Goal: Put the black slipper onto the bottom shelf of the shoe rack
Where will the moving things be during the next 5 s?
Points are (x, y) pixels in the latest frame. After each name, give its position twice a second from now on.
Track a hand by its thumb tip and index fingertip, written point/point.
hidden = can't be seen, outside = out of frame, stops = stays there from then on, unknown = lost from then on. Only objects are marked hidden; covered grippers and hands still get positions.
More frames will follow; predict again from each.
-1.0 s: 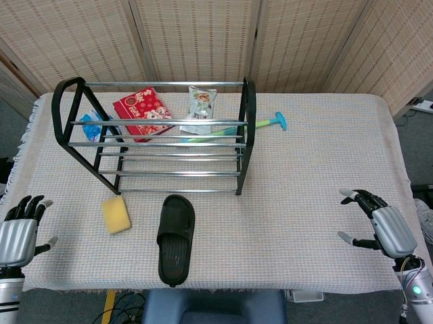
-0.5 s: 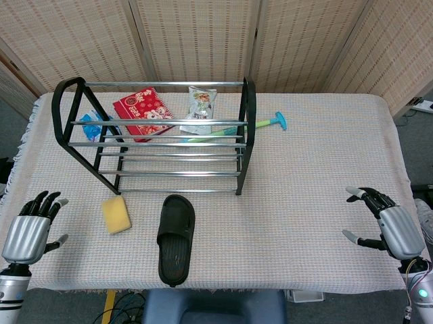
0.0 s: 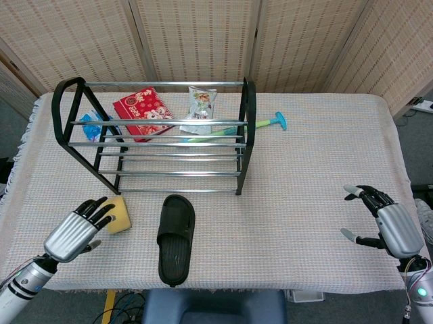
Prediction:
black slipper: (176, 240) (176, 240) (176, 240) (176, 240) (176, 240) (176, 241) (175, 242) (173, 240) (164, 231) (165, 210) (166, 193)
left robot hand: (100, 242)/(114, 217) (130, 248)/(148, 237) (155, 259)/(173, 252) (170, 269)/(186, 265) (175, 273)/(190, 271) (177, 273)/(193, 270) (176, 272)/(192, 270) (174, 270)/(191, 266) (166, 264)/(183, 259) (170, 241)/(186, 236) (174, 223)/(189, 216)
right robot hand: (341, 229)/(344, 186) (339, 230)/(341, 188) (341, 230)/(343, 188) (343, 230)/(346, 188) (345, 229)/(349, 187) (347, 229)/(352, 186) (349, 229)/(353, 186) (348, 228)/(352, 185) (345, 227)/(349, 185) (346, 228)/(350, 185) (349, 228)/(354, 186)

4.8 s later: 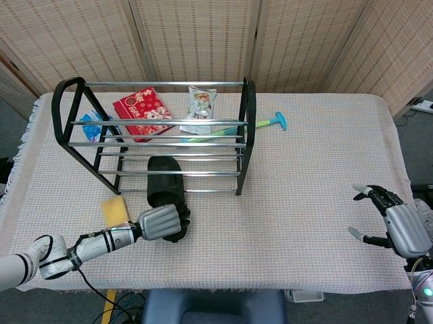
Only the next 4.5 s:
black slipper: (166, 198) (166, 187) (166, 178) (165, 174) (165, 175) (166, 174) (166, 174) (165, 172) (164, 167) (164, 167)
left robot hand: (173, 228)/(188, 222) (175, 216)/(189, 210) (175, 206)/(190, 199) (174, 199)/(189, 192) (174, 200)/(189, 193) (174, 209)/(189, 204) (173, 216)/(186, 213) (168, 215)/(179, 211) (164, 214)/(173, 209) (150, 222)/(164, 214)
right robot hand: (348, 228)/(353, 186) (351, 229)/(356, 186) (353, 229)/(358, 187) (355, 229)/(361, 187) (354, 229)/(360, 187) (354, 229)/(359, 186) (354, 229)/(360, 187) (355, 229)/(361, 187) (354, 229)/(359, 187) (357, 229)/(363, 186)

